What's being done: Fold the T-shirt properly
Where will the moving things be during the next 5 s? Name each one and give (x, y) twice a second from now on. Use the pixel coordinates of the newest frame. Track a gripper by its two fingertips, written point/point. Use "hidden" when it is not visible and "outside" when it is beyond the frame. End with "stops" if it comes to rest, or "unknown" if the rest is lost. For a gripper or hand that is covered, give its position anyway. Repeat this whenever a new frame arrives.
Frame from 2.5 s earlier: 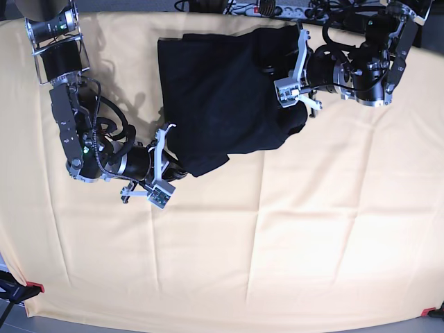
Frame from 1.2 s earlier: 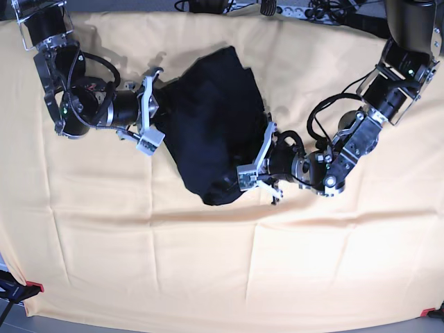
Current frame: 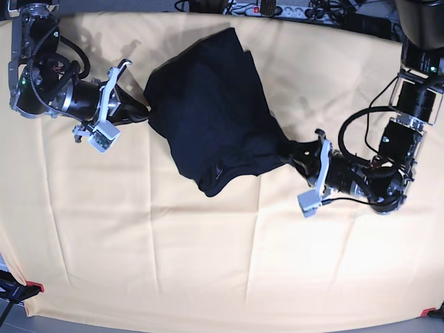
black T-shirt: (213, 117) (214, 117) (207, 119) (199, 122) stops
robot's left gripper: (272, 154)/(272, 153) (275, 123)/(275, 122) (257, 122)/(257, 122) (238, 154)/(238, 154) (254, 165)/(254, 164) (256, 159)/(256, 158) (256, 159)/(256, 158) (256, 152)/(256, 152) stops
robot's right gripper: (150, 115)/(150, 116) (146, 96)/(145, 97) (161, 94)/(160, 95) (164, 65)/(163, 66) (147, 83)/(146, 84) (159, 85)/(143, 97) (173, 71)/(152, 92) (166, 84)/(159, 92) (153, 76)/(152, 77) (177, 72)/(157, 96) (169, 83)/(161, 92)

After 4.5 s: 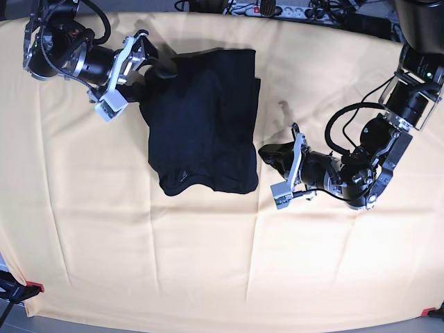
robot's left gripper: (256, 152)/(256, 152) (256, 152)/(256, 152) (256, 152)/(256, 152) (256, 153)/(256, 152) (258, 155)/(258, 155) (252, 186)/(252, 185) (175, 130)/(175, 129) (218, 127)/(218, 126) (235, 166)/(235, 165) (244, 190)/(244, 190) (290, 147)/(290, 147)
robot's right gripper: (177, 72)/(157, 96) (169, 83)/(161, 92) (164, 81)/(163, 82) (151, 77)/(149, 78) (145, 63)/(127, 85) (132, 113)/(131, 114) (177, 88)/(176, 89) (181, 75)/(180, 76) (158, 87)/(157, 88) (135, 117)/(134, 118) (87, 79)/(86, 80)

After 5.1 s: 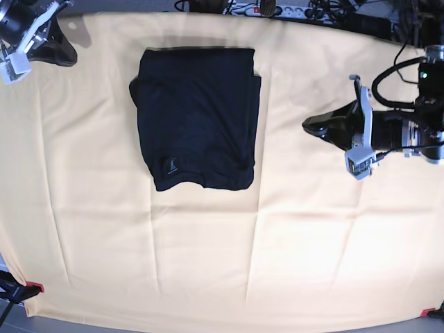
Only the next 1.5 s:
robot's left gripper: (298, 128)/(298, 128) (322, 37)/(321, 37) outside outside
robot's right gripper: (77, 64)/(76, 64) (60, 5)/(59, 6) outside outside

